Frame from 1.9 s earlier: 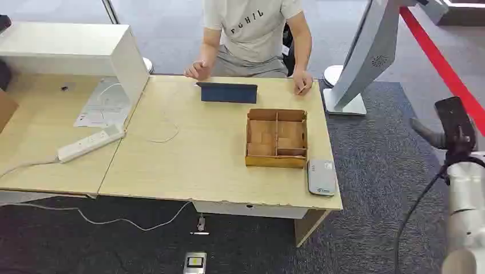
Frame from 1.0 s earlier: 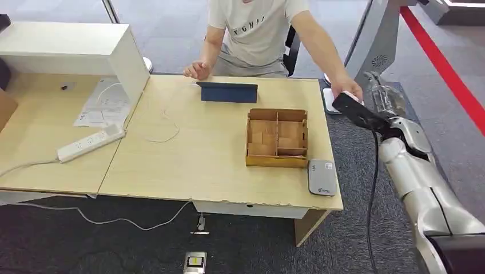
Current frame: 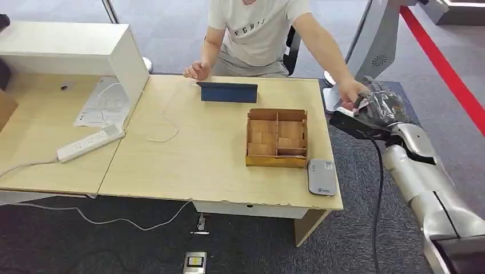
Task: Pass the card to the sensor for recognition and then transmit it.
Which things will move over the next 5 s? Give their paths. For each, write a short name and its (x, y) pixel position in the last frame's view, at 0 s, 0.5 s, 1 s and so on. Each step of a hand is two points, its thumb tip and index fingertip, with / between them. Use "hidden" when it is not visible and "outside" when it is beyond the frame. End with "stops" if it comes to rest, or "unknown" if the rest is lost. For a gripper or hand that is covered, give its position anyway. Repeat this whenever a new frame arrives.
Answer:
white ID card: (358, 106) (358, 107) (351, 120) (352, 157) (360, 165) (368, 173) (354, 176) (341, 179) (332, 163) (330, 158) (337, 169)
robot hand: (356, 111)/(357, 102) (354, 112)/(354, 104) (346, 126)/(346, 118) (348, 161)/(346, 154) (355, 169)/(352, 162) (361, 176)/(359, 170) (349, 180)/(346, 173) (336, 183)/(333, 176) (327, 168)/(324, 160) (325, 163)/(322, 155) (333, 174)/(331, 167)
human hand on the right: (354, 101)/(361, 106) (290, 80)/(293, 87) (239, 58)/(236, 64) stops

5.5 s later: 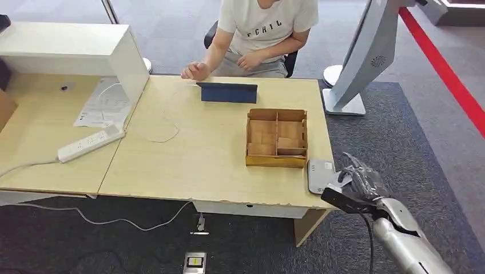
white ID card: (344, 180) (336, 145) (327, 111) (310, 99) (300, 102) (286, 76) (268, 58) (271, 74) (278, 86) stops
robot hand: (341, 185)/(339, 178) (332, 151)/(330, 144) (323, 117)/(321, 110) (307, 106)/(304, 98) (297, 109)/(295, 101) (294, 113)/(294, 89) (308, 126)/(319, 92) (333, 148)/(345, 110) (329, 163)/(336, 119) (310, 169)/(313, 124) (302, 170)/(302, 123)
human hand on the right: (240, 58)/(239, 64) (252, 55)/(251, 61) (263, 51)/(264, 58) (271, 73)/(278, 82) (278, 92)/(289, 100) (278, 70)/(283, 77) (268, 54)/(267, 62) (268, 70)/(270, 77) (268, 74)/(274, 79) (256, 63)/(260, 69) (236, 59)/(236, 65)

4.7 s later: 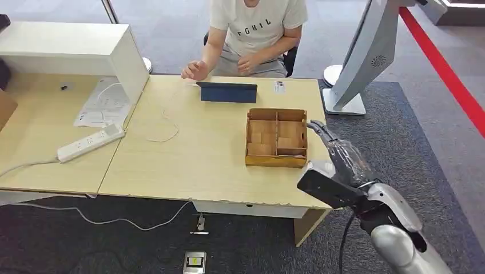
yellow card: (291, 156) (291, 156) (291, 156) (291, 156) (291, 156) (291, 156) (291, 156) (290, 157) (286, 157) (283, 152) (283, 133)
wooden organizer box: (277, 138) (277, 138) (277, 138) (277, 138) (277, 138) (277, 138) (277, 138) (277, 141) (277, 147) stops
robot hand: (306, 170)/(308, 124) (296, 167)/(298, 120) (290, 165)/(292, 120) (289, 168)/(290, 126) (288, 170)/(288, 131) (288, 172)/(286, 136) (287, 171)/(288, 139) (289, 162)/(288, 152) (287, 159)/(286, 151) (285, 153)/(283, 144) (287, 132)/(284, 123)
human hand on the left: (201, 70)/(193, 77) (214, 64)/(209, 69) (230, 63)/(226, 68) (240, 67)/(239, 72) (251, 71)/(251, 76) (251, 71)/(251, 76) (251, 71)/(251, 76) (251, 71)/(251, 76) (253, 71)/(253, 76) (254, 69)/(253, 74) (247, 62)/(246, 69)
human hand on the right: (240, 61)/(239, 68) (239, 59)/(239, 65) (240, 58)/(240, 64) (240, 58)/(240, 64) (239, 58)/(239, 64) (239, 58)/(239, 64) (239, 58)/(239, 64) (239, 58)/(239, 64) (239, 58)/(239, 64) (239, 57)/(239, 63) (237, 50)/(236, 56)

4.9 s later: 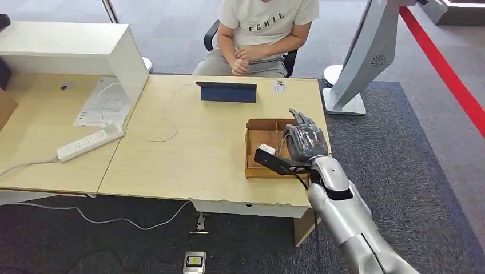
yellow card: (283, 144) (282, 89) (274, 83) (270, 91) (276, 74) (271, 85) (268, 89) (267, 89) (270, 84) (272, 80) (293, 74)
robot hand: (287, 144)/(285, 134) (285, 86)/(282, 77) (275, 83)/(271, 73) (271, 90)/(267, 79) (268, 97)/(266, 68) (358, 89)/(369, 64) outside outside outside outside outside
human hand on the left: (247, 63)/(247, 70) (245, 59)/(243, 65) (191, 70)/(186, 76) (186, 77)/(179, 86) stops
human hand on the right: (237, 51)/(236, 57) (237, 48)/(236, 54) (263, 48)/(271, 58) (263, 82)/(271, 88) (272, 69)/(277, 75) (268, 78)/(273, 83) (267, 86)/(271, 95) (263, 82)/(268, 96) (266, 77)/(271, 89) (270, 72)/(275, 82) (290, 69)/(297, 75)

